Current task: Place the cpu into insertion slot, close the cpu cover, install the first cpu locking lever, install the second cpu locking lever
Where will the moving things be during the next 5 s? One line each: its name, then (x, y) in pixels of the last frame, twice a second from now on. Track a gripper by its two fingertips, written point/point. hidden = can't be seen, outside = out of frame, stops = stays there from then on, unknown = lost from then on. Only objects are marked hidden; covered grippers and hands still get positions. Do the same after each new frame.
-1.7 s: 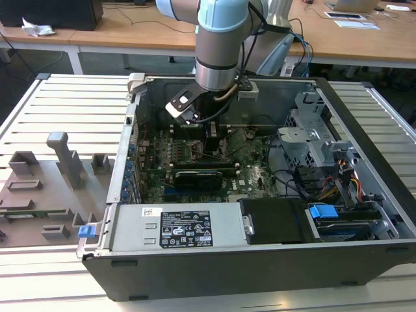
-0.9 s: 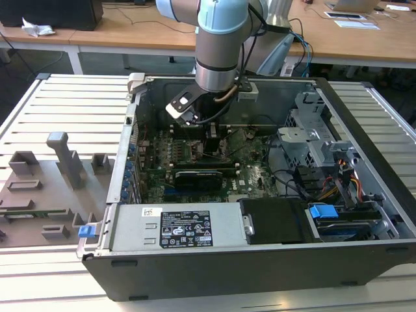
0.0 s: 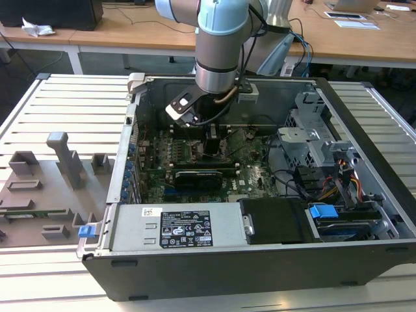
gripper: (208, 160)/(206, 145) (208, 159)/(206, 144) (208, 150)/(206, 139) (208, 133)/(208, 133) (209, 126)/(209, 125) (209, 125)/(209, 125) (209, 125)/(209, 125) (224, 125)/(224, 125) (235, 125)/(235, 125) (245, 125)/(245, 125) (260, 125)/(260, 124)

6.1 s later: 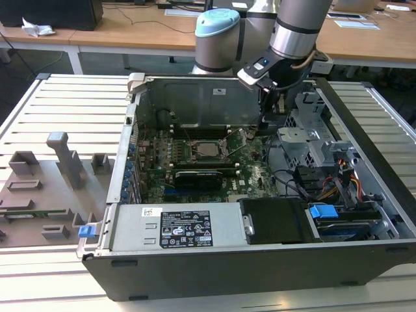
gripper: (261, 129)/(261, 129) (261, 130)/(261, 130) (260, 131)/(260, 131) (260, 133)/(260, 133) (257, 134)/(257, 134) (254, 135)/(253, 134) (251, 135)/(250, 135) (248, 135)/(248, 135) (247, 135)/(247, 135) (244, 135)/(244, 135) (242, 135)/(242, 135)

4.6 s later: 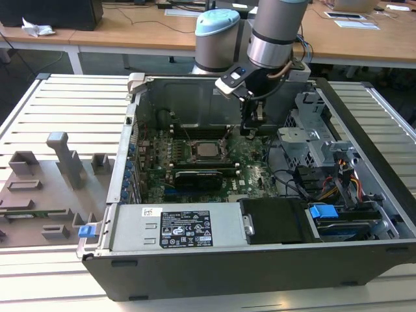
metal CPU socket cover: (231, 140) (230, 139) (228, 139) (228, 139) (227, 138) (226, 138) (226, 138) (224, 138) (223, 138) (221, 140) (217, 142)
gripper: (244, 135)/(244, 135) (241, 135)/(241, 135) (240, 135)/(240, 135) (239, 135)/(239, 135) (238, 135)/(238, 135) (236, 135)/(236, 135) (234, 135)/(234, 135) (233, 135)/(233, 135) (231, 135)/(231, 135) (229, 135)/(229, 135) (228, 135)/(228, 135)

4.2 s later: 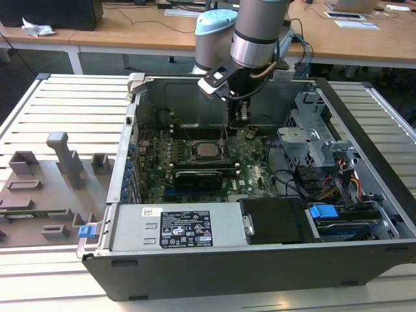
metal CPU socket cover: (223, 138) (219, 141) (215, 144) (212, 147) (208, 150) stops
gripper: (230, 135)/(230, 135) (229, 135)/(228, 135) (227, 135)/(227, 135) (226, 135)/(226, 135) (225, 135)/(225, 135) (224, 135)/(224, 135) (222, 135)/(222, 135) (219, 136)/(219, 135) (217, 136)/(217, 136) stops

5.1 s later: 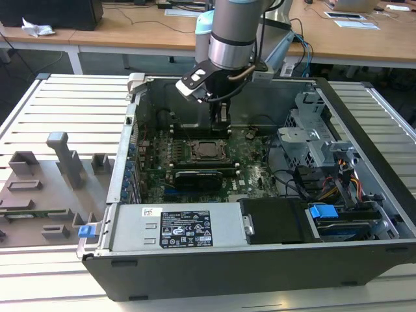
gripper: (214, 137)/(214, 137) (213, 138)/(213, 138) (213, 140)/(212, 140) (212, 141)/(212, 141) (210, 143)/(210, 143) (208, 144)/(208, 144) (205, 146)/(205, 146) (201, 147)/(201, 147) (196, 148)/(196, 148) stops

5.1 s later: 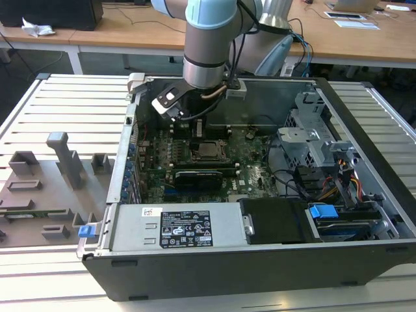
gripper: (194, 148)/(194, 148) (196, 147)/(196, 146) (207, 147)/(207, 147) (210, 139)/(210, 139) (211, 142)/(211, 142) (212, 135)/(212, 135) stops

